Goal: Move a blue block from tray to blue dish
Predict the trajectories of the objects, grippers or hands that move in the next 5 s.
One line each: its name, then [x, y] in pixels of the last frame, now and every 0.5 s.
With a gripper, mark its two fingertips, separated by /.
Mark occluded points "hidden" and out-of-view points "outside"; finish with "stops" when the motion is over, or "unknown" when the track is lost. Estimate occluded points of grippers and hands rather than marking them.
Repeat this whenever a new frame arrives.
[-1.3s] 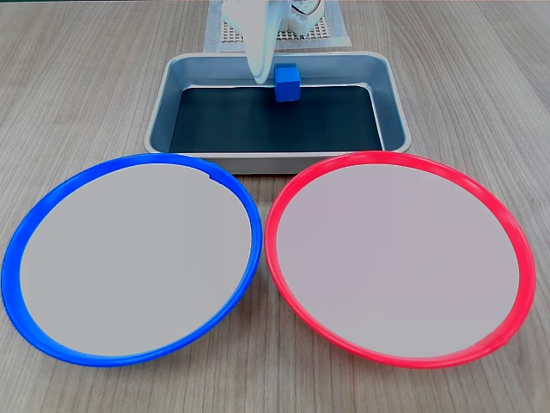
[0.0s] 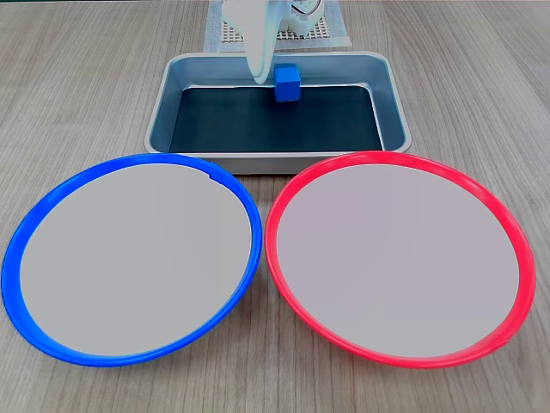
blue block: [287, 83] [287, 83] [287, 83] [287, 83] [287, 83] [277, 71] [264, 56] [227, 89] [151, 248] [158, 284] [158, 284]
white robot gripper: [261, 83]/[259, 77] outside outside outside [262, 85]/[305, 83] [255, 75]/[297, 77] [245, 63]/[288, 68] [215, 94]/[251, 107] [130, 220]/[153, 258] [108, 223]/[136, 277] outside

